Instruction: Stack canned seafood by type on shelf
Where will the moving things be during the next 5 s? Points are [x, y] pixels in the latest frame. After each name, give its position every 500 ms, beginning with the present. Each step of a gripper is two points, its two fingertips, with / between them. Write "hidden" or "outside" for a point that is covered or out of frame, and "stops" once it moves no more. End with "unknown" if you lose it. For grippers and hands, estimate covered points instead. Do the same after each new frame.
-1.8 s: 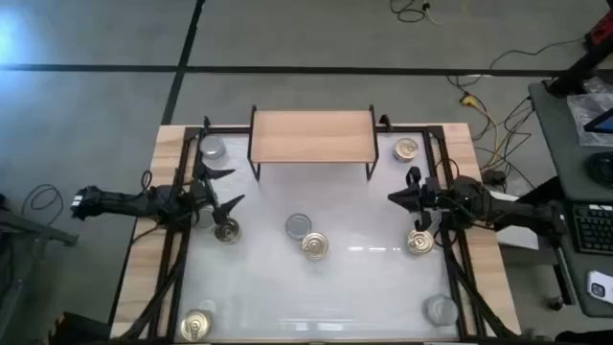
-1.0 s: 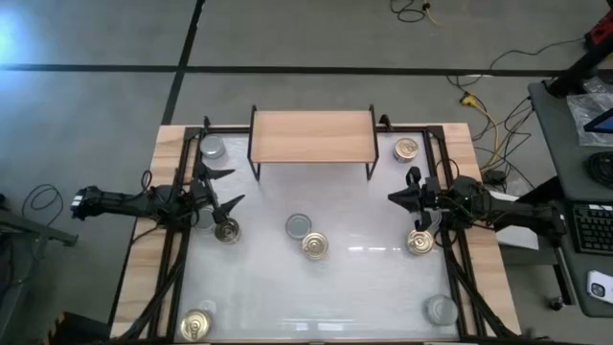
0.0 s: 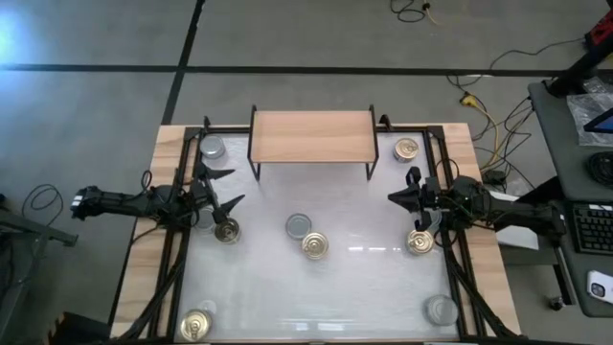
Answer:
robot's left gripper: [236, 171]/[245, 194] [236, 171]/[245, 194] [236, 171]/[245, 194] [236, 171]/[245, 194] [236, 171]/[245, 194] [236, 171]/[245, 194] [234, 170]/[245, 193] [240, 180]/[242, 204] [235, 228]/[217, 255] [265, 247]/[247, 273] [298, 257]/[289, 284]
robot's right gripper: [385, 199]/[385, 199] [385, 199]/[385, 199] [388, 195]/[388, 195] [387, 220]/[387, 220] [359, 250]/[359, 250] [326, 248]/[326, 247] [322, 243]/[322, 243] [317, 256]/[317, 256] [320, 264]/[320, 264] [325, 277]/[325, 276] [333, 276]/[332, 255]

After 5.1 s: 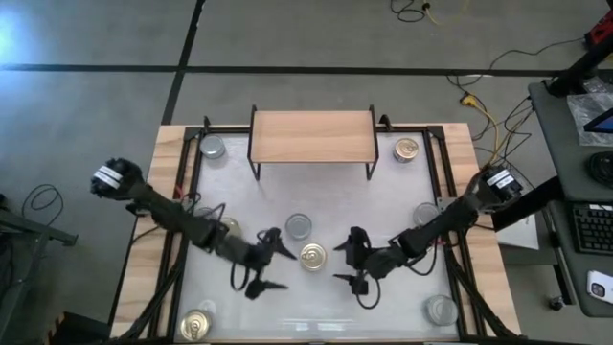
gold pull-tab can: [313, 257] [313, 257] [312, 258] [313, 255] [312, 254] [321, 221] [331, 179] [340, 140] [345, 131] stops
robot's left gripper: [295, 263]/[288, 291] [289, 260]/[292, 286] [291, 239]/[299, 261] [294, 235]/[303, 256] [293, 232]/[303, 253] [290, 237]/[298, 261] [279, 217]/[289, 244] [275, 212]/[287, 238] stops
robot's right gripper: [333, 275]/[333, 251] [328, 270]/[327, 244] [320, 272]/[317, 247] [312, 272]/[311, 247] [312, 272]/[312, 249] [323, 274]/[321, 249] [326, 182]/[340, 160] [335, 143]/[353, 131] [338, 134]/[356, 123] [341, 136]/[359, 122] [345, 147]/[361, 130]

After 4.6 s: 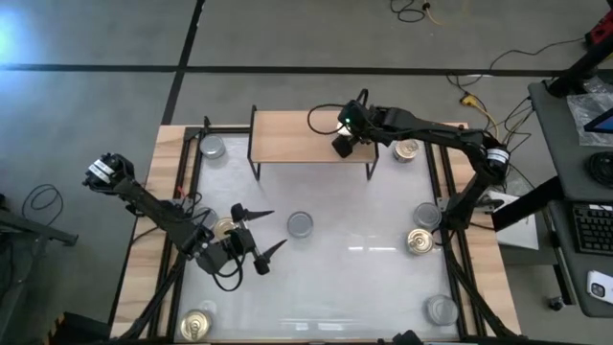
robot's right gripper: [342, 140]/[360, 125] [343, 152]/[358, 136] [341, 157]/[355, 140] [341, 150]/[357, 134] [340, 138]/[357, 122] [341, 134]/[360, 120] [334, 145]/[355, 137] [339, 133]/[361, 125] [337, 131]/[359, 123] [339, 130]/[361, 123] [338, 126]/[360, 117]

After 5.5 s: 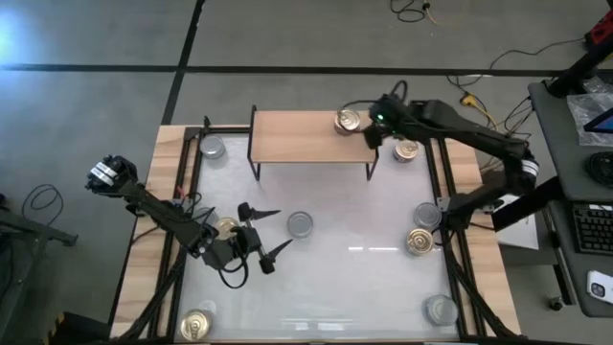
gold pull-tab can: [405, 150] [405, 150] hidden hidden hidden hidden hidden [400, 168] hidden hidden hidden
robot's right gripper: [377, 130]/[401, 119] [390, 144]/[414, 141] [394, 155]/[415, 143] [408, 165]/[417, 147] [410, 151]/[412, 148] [406, 158]/[406, 158] [399, 172]/[399, 172] [408, 159]/[408, 159] [398, 178]/[398, 178] [391, 201]/[391, 201] [401, 183]/[401, 183]

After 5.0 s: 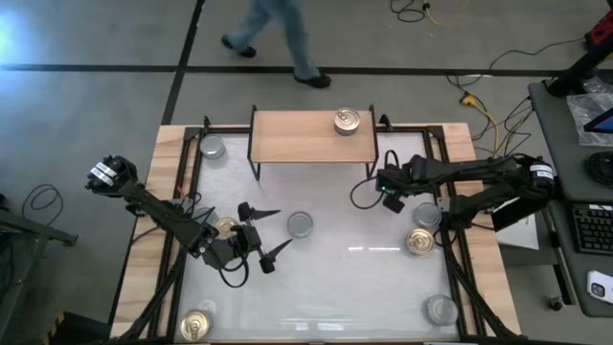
gold pull-tab can: hidden hidden hidden hidden [360, 229] [354, 233] [347, 238] [342, 241] [342, 241] [339, 242] [336, 243]
robot's left gripper: [281, 211]/[293, 238] [281, 211]/[293, 238] [283, 213]/[293, 240] [283, 213]/[293, 240] [292, 217]/[302, 243] [302, 216]/[310, 242] [309, 234]/[312, 261] [316, 234]/[320, 260] [320, 233]/[326, 258] [321, 218]/[330, 240] [321, 219]/[330, 241]
robot's right gripper: [401, 183]/[401, 183] [403, 191]/[403, 191] [380, 217]/[380, 217] [365, 237]/[365, 237] [386, 211]/[386, 211] [360, 237]/[360, 236] [363, 255]/[363, 255] [365, 256]/[368, 237] [356, 253]/[360, 228] [351, 257]/[354, 233] [337, 256]/[342, 232]

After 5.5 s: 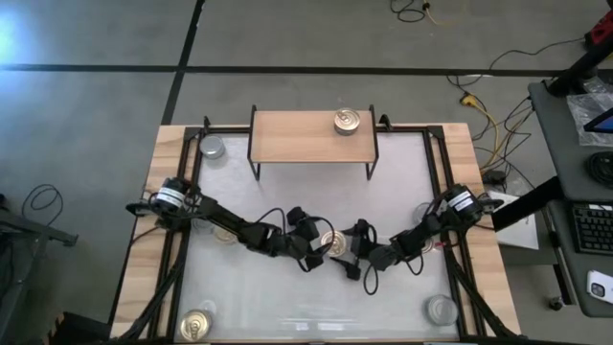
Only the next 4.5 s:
gold pull-tab can: [333, 243] [333, 245] [333, 246] [337, 213] [341, 172] [345, 145] [347, 143] [347, 143] [344, 145] [340, 148]
robot's left gripper: [321, 219]/[330, 241] [320, 218]/[330, 240] [321, 220]/[331, 243] [309, 226]/[321, 251] [316, 234]/[325, 261] [324, 226]/[326, 255] [317, 146]/[327, 170] [328, 133]/[336, 154] [327, 117]/[333, 140] [330, 121]/[333, 144]
robot's right gripper: [330, 258]/[335, 235] [328, 258]/[333, 235] [329, 258]/[334, 237] [339, 233]/[347, 210] [333, 170]/[348, 152] [339, 154]/[356, 139] [341, 151]/[358, 138] [337, 150]/[355, 140] [340, 151]/[360, 143] [330, 154]/[350, 146]

